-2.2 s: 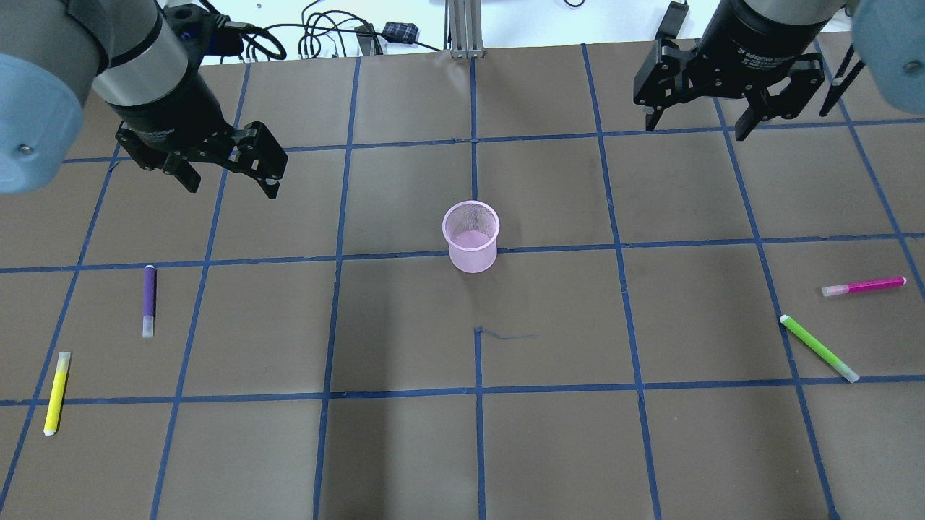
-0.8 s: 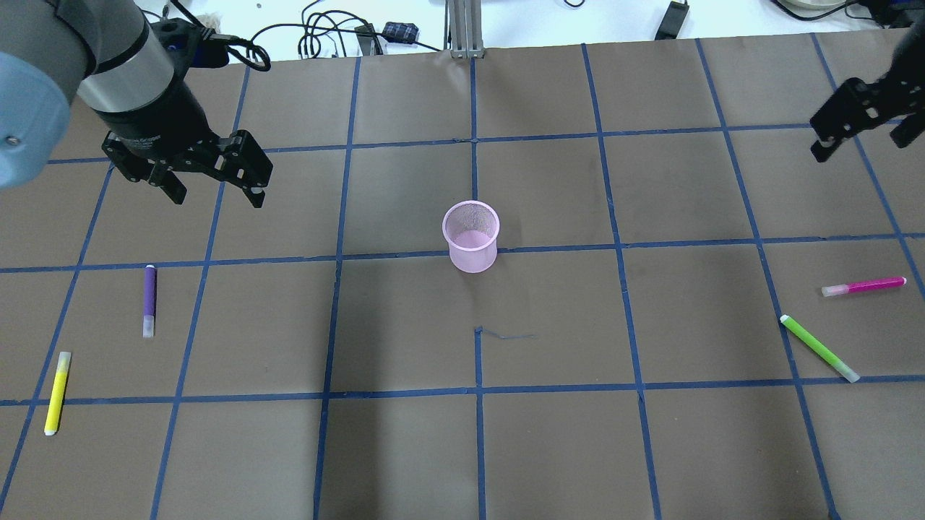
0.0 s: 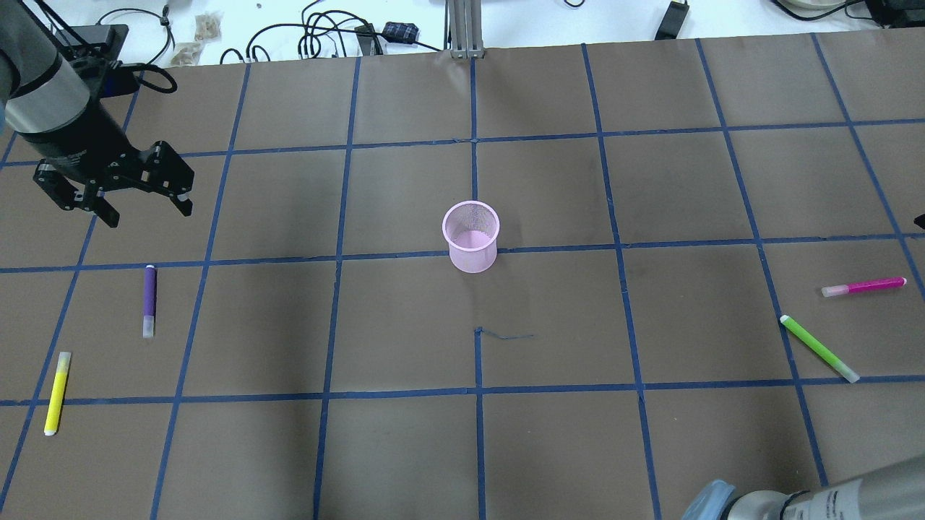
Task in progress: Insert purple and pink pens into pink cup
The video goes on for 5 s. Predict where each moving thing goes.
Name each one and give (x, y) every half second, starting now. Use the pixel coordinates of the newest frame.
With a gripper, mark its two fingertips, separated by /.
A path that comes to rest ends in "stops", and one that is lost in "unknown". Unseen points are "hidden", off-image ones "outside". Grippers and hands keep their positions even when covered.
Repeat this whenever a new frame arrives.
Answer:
purple pen: (149, 300) (149, 300) (149, 300) (149, 300) (149, 300) (148, 301) (148, 302) (135, 288) (113, 252) (119, 237) (129, 227)
pink pen: (864, 286) (864, 286) (864, 286) (864, 286) (864, 286) (865, 286) (865, 286) (871, 279) (875, 254) (802, 216) (712, 180)
robot's left gripper: (123, 221)/(190, 211) (98, 224)/(158, 212) (92, 241)/(147, 230) (106, 253)/(156, 244) (119, 265)/(166, 256) (133, 275)/(169, 267) (149, 275)/(159, 273) (141, 268)/(150, 266) (111, 220)/(121, 219) (117, 193)/(127, 192) (127, 190)/(138, 189)
robot's right gripper: (922, 223)/outside (901, 254)/(902, 210) (899, 281)/(876, 231) (895, 289)/(868, 243) (899, 289)/(875, 249) (899, 294)/(877, 259) (889, 288)/(879, 272) (891, 282)/(886, 274) (905, 254)/(900, 245) (856, 196)/(850, 186) (749, 174)/(746, 165)

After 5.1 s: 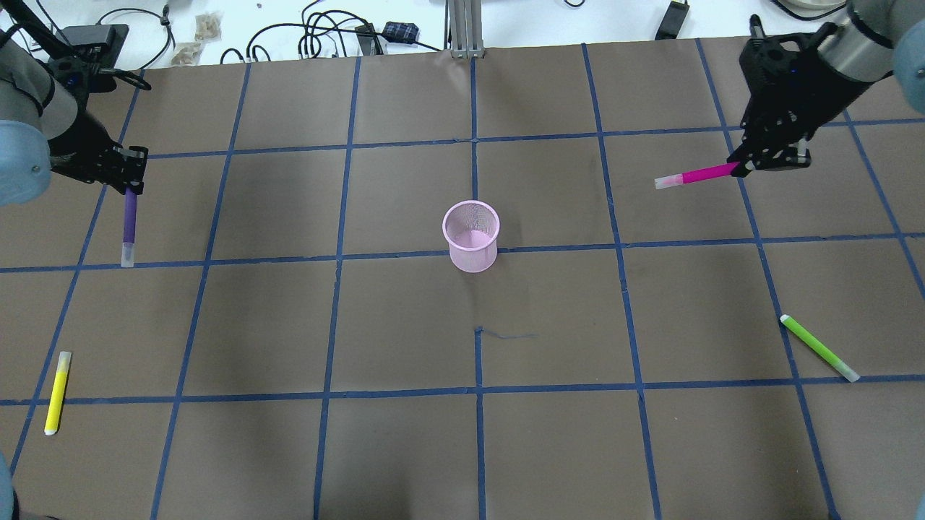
purple pen: (130, 225) (140, 223) (149, 221) (157, 215) (165, 209) (177, 203) (188, 197) (210, 186) (296, 146) (386, 148) (444, 166)
pink pen: (699, 175) (617, 187) (539, 198) (512, 206) (489, 216) (483, 220) (477, 225) stops
robot's left gripper: (129, 190)/(140, 190) (143, 189)/(154, 189) (150, 186)/(161, 186) (160, 177)/(171, 177) (163, 173)/(174, 173) (163, 171)/(174, 171) (167, 173)/(177, 173) (206, 152)/(216, 152) (283, 108)/(294, 106) (366, 111)/(376, 107) (427, 132)/(436, 127)
robot's right gripper: (731, 174)/(728, 165) (613, 180)/(613, 171) (562, 199)/(562, 189) (534, 203)/(534, 193) (513, 221)/(513, 211) (500, 220)/(500, 210) (508, 225)/(509, 190) (579, 180)/(592, 125) (654, 180)/(692, 131) (661, 185)/(732, 167) (635, 172)/(712, 173)

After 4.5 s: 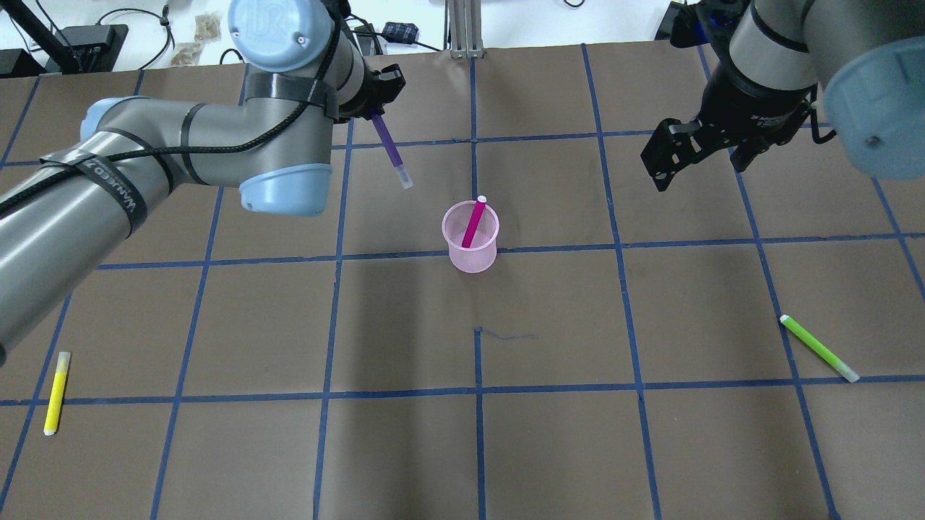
purple pen: (390, 149) (447, 167) (454, 181) (455, 193) (460, 204) (467, 211) (470, 224) stops
robot's left gripper: (370, 113)/(380, 109) (429, 133)/(438, 128) (432, 144)/(442, 140) (435, 159)/(444, 155) (440, 170)/(449, 166) (448, 175)/(457, 171) (437, 180)/(474, 164) (423, 169)/(475, 148) (356, 156)/(410, 142) (263, 162)/(326, 156) (204, 184)/(273, 182)
robot's right gripper: (660, 184)/(732, 168) (633, 172)/(711, 174) (620, 169)/(696, 174) (626, 169)/(702, 173) (626, 169)/(703, 173) (626, 171)/(702, 175) stops

